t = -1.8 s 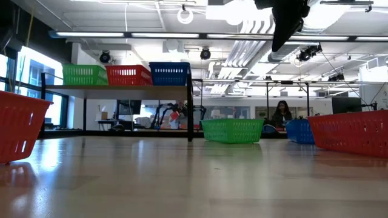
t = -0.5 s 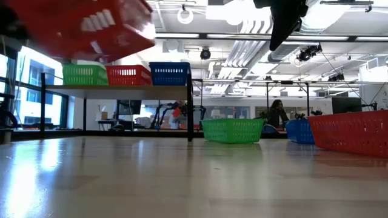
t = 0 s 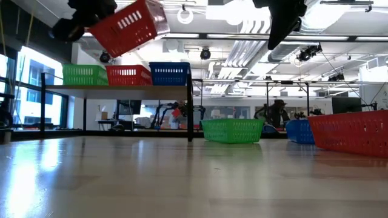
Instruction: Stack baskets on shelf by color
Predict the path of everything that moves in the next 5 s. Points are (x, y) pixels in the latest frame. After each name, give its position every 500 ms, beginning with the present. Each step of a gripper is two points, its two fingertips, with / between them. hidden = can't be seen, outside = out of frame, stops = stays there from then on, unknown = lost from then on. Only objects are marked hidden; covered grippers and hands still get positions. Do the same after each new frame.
red plastic basket: (129, 27) (143, 26) (138, 33) (134, 42) (131, 53) (132, 58) (130, 65) (128, 71) (129, 71) stops
left gripper: (107, 27)/(110, 22) (125, 28)/(129, 25) (125, 34)/(128, 32) (123, 41)/(126, 40) (120, 50)/(124, 49) (121, 55)/(124, 54) (119, 60)/(123, 60) (121, 66)/(125, 66) (124, 66)/(127, 66) (124, 64)/(128, 64) (117, 65)/(125, 64)

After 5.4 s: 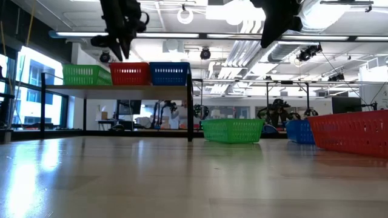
left gripper: (121, 61)/(128, 59) (127, 36)/(131, 30) (137, 26)/(142, 20) (142, 31)/(147, 24) (146, 27)/(151, 18) (145, 25)/(150, 17) (138, 9)/(143, 5) outside outside outside (139, 15)/(142, 1)
right gripper: (261, 47)/(264, 48) (258, 44)/(264, 48) (284, 45)/(293, 53) (329, 52)/(338, 59) (383, 38)/(387, 46) outside outside outside outside outside (331, 13)/(337, 15)

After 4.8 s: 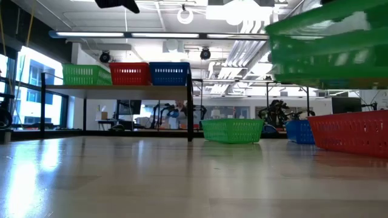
green plastic basket: (343, 45) (267, 36) (223, 44) (208, 60) (202, 63) (197, 63) (193, 61) (191, 54) (188, 49) (182, 48) (176, 48)
left gripper: (138, 13)/(139, 0) (141, 18)/(146, 3) (144, 24)/(150, 9) (149, 35)/(156, 23) (146, 36)/(153, 23) (142, 32)/(149, 18) (137, 29)/(144, 14) (133, 23)/(137, 10) (131, 20)/(134, 8) (142, 25)/(145, 17) (153, 30)/(156, 26)
right gripper: (364, 9)/(371, 12) (282, 18)/(287, 20) (238, 34)/(242, 36) (219, 55)/(224, 57) (214, 59)/(218, 61) (211, 59)/(215, 61) (208, 58)/(212, 59) (206, 51)/(210, 53) (203, 47)/(207, 48) (198, 46)/(202, 48) (192, 46)/(197, 48)

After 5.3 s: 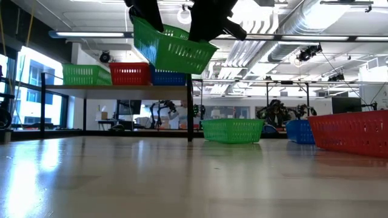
green plastic basket: (173, 47) (151, 42) (128, 37) (111, 31) (102, 24) (108, 35) (112, 37) (101, 34) (99, 30) (94, 15) (90, 17)
left gripper: (160, 33)/(163, 31) (150, 30)/(153, 28) (140, 27)/(143, 25) (132, 21)/(135, 19) (125, 12)/(129, 10) (129, 25)/(132, 24) (131, 29)/(134, 28) (120, 28)/(124, 27) (118, 23)/(121, 22) outside (97, 9)/(100, 8)
right gripper: (189, 46)/(193, 48) (186, 41)/(193, 47) (183, 36)/(193, 46) (180, 33)/(191, 45) (176, 35)/(187, 45) (174, 41)/(182, 51) (177, 46)/(185, 55) (177, 51)/(184, 60) (172, 50)/(181, 60) (179, 29)/(186, 38) (182, 22)/(189, 31)

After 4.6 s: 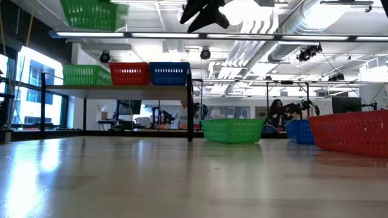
green plastic basket: (93, 11) (90, 19) (91, 26) (92, 33) (95, 37) (114, 35) (131, 41) (136, 38) (120, 36) (97, 36) (92, 43)
left gripper: outside (97, 9)/(100, 8) (100, 17)/(103, 16) (102, 25)/(105, 23) (107, 30)/(110, 29) (123, 28)/(126, 27) (141, 31)/(144, 30) (143, 30)/(146, 29) (128, 28)/(131, 27) (108, 28)/(111, 27) (104, 37)/(108, 36)
right gripper: (181, 24)/(188, 33) (182, 22)/(189, 30) (183, 23)/(190, 31) (184, 25)/(190, 32) (186, 26)/(191, 33) (186, 28)/(191, 35) stops

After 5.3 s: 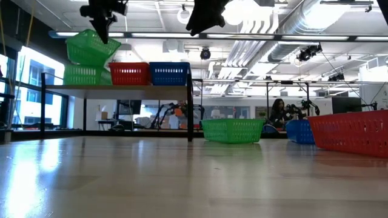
green plastic basket: (92, 48) (89, 51) (88, 55) (86, 64) stops
left gripper: (104, 44)/(108, 43) (103, 49)/(106, 48) (102, 51)/(106, 50) (103, 51)/(107, 50) (103, 47)/(107, 46) (103, 44)/(108, 44) (104, 42)/(108, 44) (107, 51)/(111, 53) (109, 58)/(112, 59) (117, 47)/(122, 47) (113, 41)/(119, 41)

